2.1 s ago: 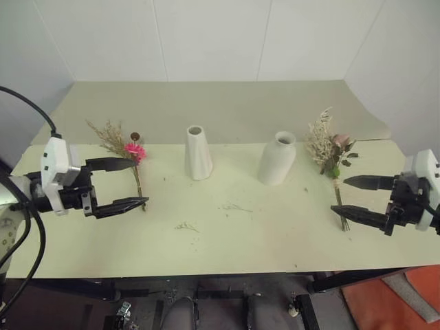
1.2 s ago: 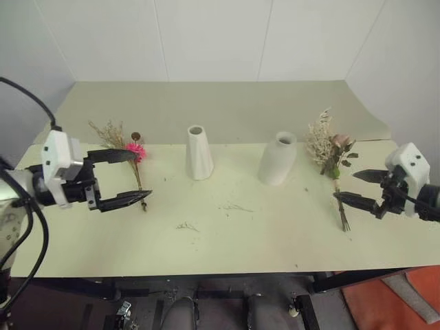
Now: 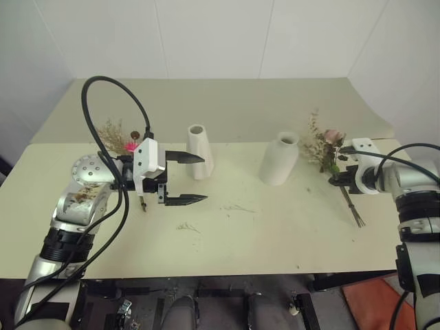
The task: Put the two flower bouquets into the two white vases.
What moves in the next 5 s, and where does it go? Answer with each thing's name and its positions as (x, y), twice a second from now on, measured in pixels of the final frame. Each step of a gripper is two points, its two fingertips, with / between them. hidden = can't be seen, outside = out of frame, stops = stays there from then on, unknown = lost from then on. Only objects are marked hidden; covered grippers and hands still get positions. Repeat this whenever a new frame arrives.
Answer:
pale pink rose bouquet: (330, 156) (381, 43) (347, 27) (329, 45) (317, 70) (319, 93) (319, 95) (325, 93) stops
bright pink daisy bouquet: (126, 155) (122, 155) (121, 156) (121, 156) (121, 156) (122, 156) (124, 155) (126, 154) (135, 150) (149, 115) (164, 61)
left gripper: (206, 161)/(208, 197) (201, 158)/(204, 195) (190, 153)/(195, 190) (184, 158)/(190, 194) (184, 159)/(190, 194) (161, 162)/(174, 191) (116, 168)/(142, 183) (127, 168)/(146, 175) (152, 174)/(159, 176) (168, 145)/(171, 145) (181, 95)/(184, 95)
right gripper: (334, 177)/(329, 181) (363, 82)/(357, 82) (320, 60)/(313, 57) (304, 85)/(297, 83) (295, 106)/(278, 108) (304, 133)/(275, 146) (299, 165)/(283, 191) (262, 155)/(255, 188) (264, 156)/(255, 188) (269, 159)/(258, 190) (277, 163)/(261, 193)

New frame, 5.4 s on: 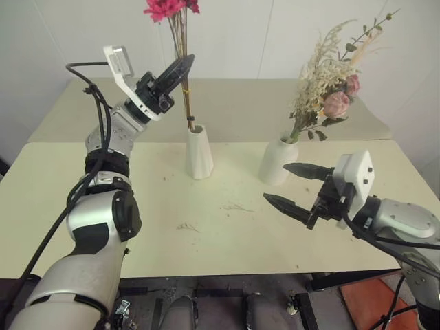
bright pink daisy bouquet: (176, 17) (168, 15) (173, 24) (187, 36) (193, 48) (204, 69) (204, 81) (204, 93) (207, 96) (208, 96) (203, 96)
left gripper: (191, 56)/(195, 55) (184, 53)/(188, 54) (188, 60)/(192, 62) (201, 68)/(204, 69) (203, 82)/(207, 84) (206, 100)/(212, 102) (166, 111)/(177, 124) (126, 123)/(142, 145) (87, 146)/(102, 181) (113, 148)/(127, 182) (140, 144)/(148, 177)
right gripper: (283, 166)/(263, 195) (283, 164)/(262, 193) (286, 165)/(265, 195) (298, 167)/(276, 196) (300, 168)/(276, 197) (300, 166)/(278, 195) (307, 169)/(285, 197) (314, 172)/(292, 199) (398, 175)/(378, 197) (390, 179)/(373, 204) (398, 195)/(378, 221)

